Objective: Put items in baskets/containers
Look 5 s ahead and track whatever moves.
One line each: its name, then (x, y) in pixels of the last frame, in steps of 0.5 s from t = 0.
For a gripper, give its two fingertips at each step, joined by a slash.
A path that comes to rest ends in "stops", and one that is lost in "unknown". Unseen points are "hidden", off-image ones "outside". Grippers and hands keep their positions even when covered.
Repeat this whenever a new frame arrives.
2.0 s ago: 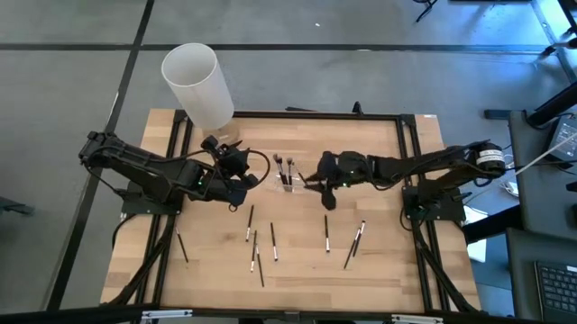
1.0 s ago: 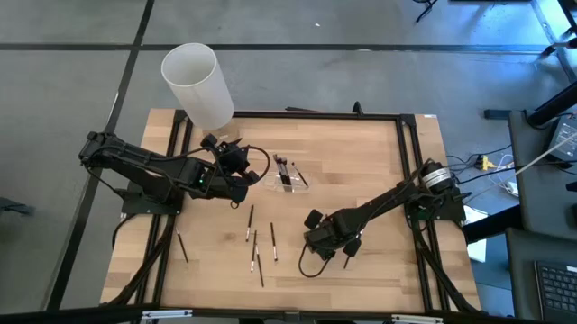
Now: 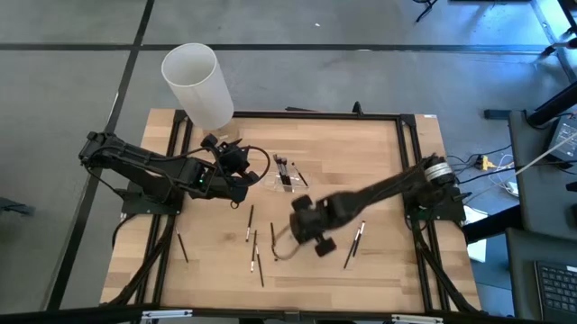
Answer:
robot's right gripper: (302, 230)/(302, 229) (285, 167)/(286, 166) (293, 170)/(294, 168) (296, 171)/(297, 170) (297, 175)/(300, 170) (294, 207)/(293, 201) (289, 240)/(282, 234) (278, 250)/(271, 246) (279, 249)/(271, 246) (284, 246)/(283, 246) (286, 246)/(285, 245)

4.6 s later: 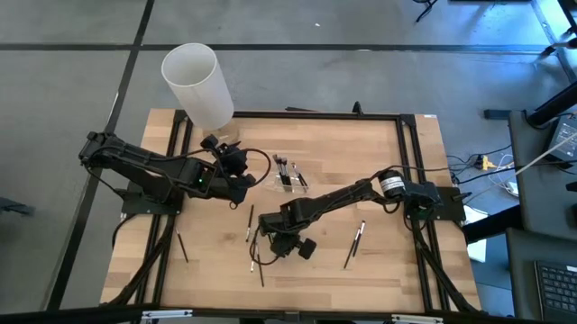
black and silver makeup brush: (272, 241) hidden hidden hidden hidden (295, 168) (303, 163) (298, 174) (297, 172) (299, 175) (300, 176)
robot's left gripper: (241, 142)/(247, 148) (242, 144)/(247, 150) (239, 145)/(245, 151) (237, 145)/(243, 151) (237, 147)/(243, 153) (237, 146)/(243, 152) (236, 140)/(242, 146) (236, 141)/(242, 147) (243, 162)/(249, 167) (239, 212)/(244, 216) (243, 217)/(252, 223)
robot's right gripper: (286, 246)/(285, 246) (286, 246)/(285, 245) (285, 244)/(284, 243) (286, 244)/(286, 243) (276, 226)/(276, 225) (295, 167)/(296, 166) (301, 162)/(301, 161) (293, 174)/(293, 173) (287, 171)/(287, 170) (305, 138)/(306, 137) (318, 127)/(320, 121)

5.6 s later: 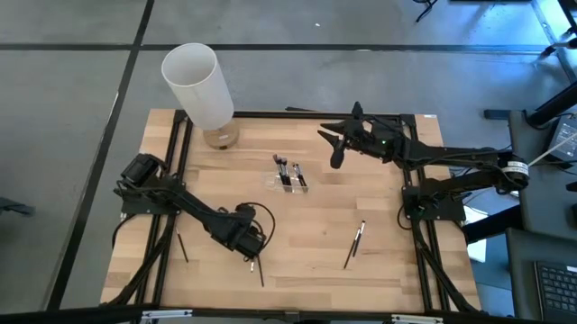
black and silver makeup brush: hidden hidden hidden hidden (284, 218) (290, 220) (296, 222) (301, 223) (300, 220) (299, 197) (297, 172)
robot's left gripper: (242, 223)/(251, 229) (241, 228)/(249, 233) (245, 229)/(245, 230) (259, 217)/(259, 218) (278, 213)/(278, 214) (295, 220)/(294, 221) (296, 219)/(295, 220) (297, 217)/(297, 217) (298, 216)/(297, 217) (294, 202)/(294, 207) (286, 189)/(294, 202)
robot's right gripper: (318, 131)/(320, 126) (318, 133)/(320, 128) (317, 136)/(319, 130) (314, 181)/(313, 176) (308, 210)/(306, 207) (305, 224)/(303, 222) (305, 228)/(302, 223) (303, 231)/(301, 227) (301, 229)/(301, 228) (296, 208)/(295, 207) (293, 171)/(293, 169)

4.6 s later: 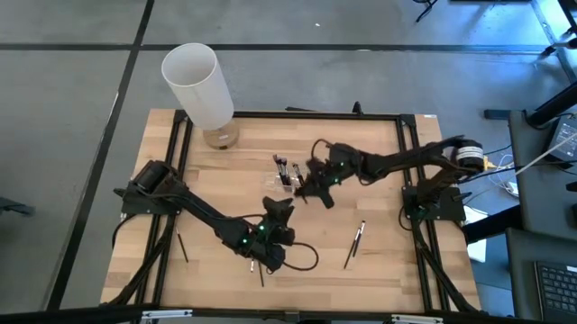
black and silver makeup brush: (298, 191) (297, 169) (296, 173) stops
robot's left gripper: (293, 199)/(294, 206) (283, 189)/(291, 201) (273, 187)/(282, 199) (260, 219)/(270, 228) (245, 254)/(257, 260) (189, 264)/(199, 266) (180, 248)/(190, 250) (179, 247)/(187, 250) (188, 250)/(190, 250) (198, 250)/(199, 250) (240, 231)/(241, 231)
robot's right gripper: (294, 196)/(294, 195) (293, 171)/(293, 169) (294, 177)/(296, 171) (303, 172)/(303, 165) (318, 169)/(319, 162) (313, 160)/(313, 153) (310, 161)/(310, 154) (311, 163)/(311, 156) (312, 165)/(311, 158) (311, 168)/(310, 161) (296, 189)/(293, 183)

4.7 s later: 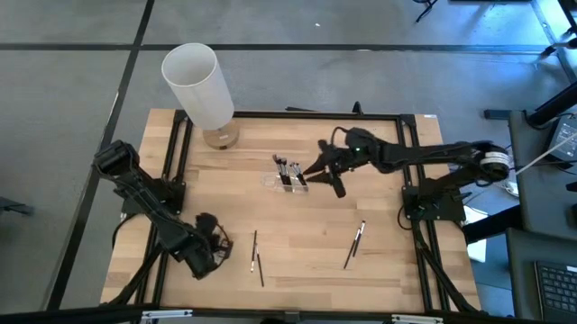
thin black makeup brush: hidden hidden (273, 214) (278, 213) (284, 211) (287, 202) (297, 183) (305, 168) (301, 173) stops
robot's left gripper: (216, 241)/(217, 242) (250, 224)/(251, 225) (273, 217)/(273, 218) (282, 216)/(282, 217) (283, 217)/(284, 218) (283, 213)/(284, 215) (276, 208)/(281, 215) (269, 201)/(274, 207) (269, 207)/(274, 213) (266, 209)/(271, 215) (252, 213)/(257, 219)
robot's right gripper: (305, 181)/(303, 175) (293, 195)/(290, 188) (288, 214)/(283, 202) (284, 211)/(282, 199) (283, 209)/(282, 201) (283, 205)/(283, 204) (298, 180)/(298, 179) (299, 166)/(299, 165) (298, 175)/(299, 170) (298, 181)/(299, 174) (317, 189)/(318, 181)

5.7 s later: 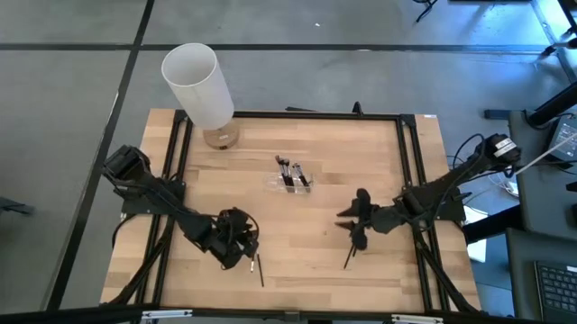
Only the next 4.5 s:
black and silver makeup brush: (359, 238) (359, 238) (359, 238) (358, 238) (357, 238) (355, 237) (353, 234) (352, 226) stops
thin black makeup brush: (352, 249) (352, 249) (352, 249) (352, 249) (352, 249) (350, 248) (347, 247) (337, 244) (333, 242) (332, 242)
robot's right gripper: (336, 225)/(337, 217) (350, 240)/(353, 234) (371, 232)/(374, 230) (363, 226)/(366, 225) (362, 231)/(365, 229) (359, 231)/(366, 228) (358, 227)/(364, 224) (351, 211)/(355, 209) (351, 211)/(356, 207) (350, 218)/(356, 213)

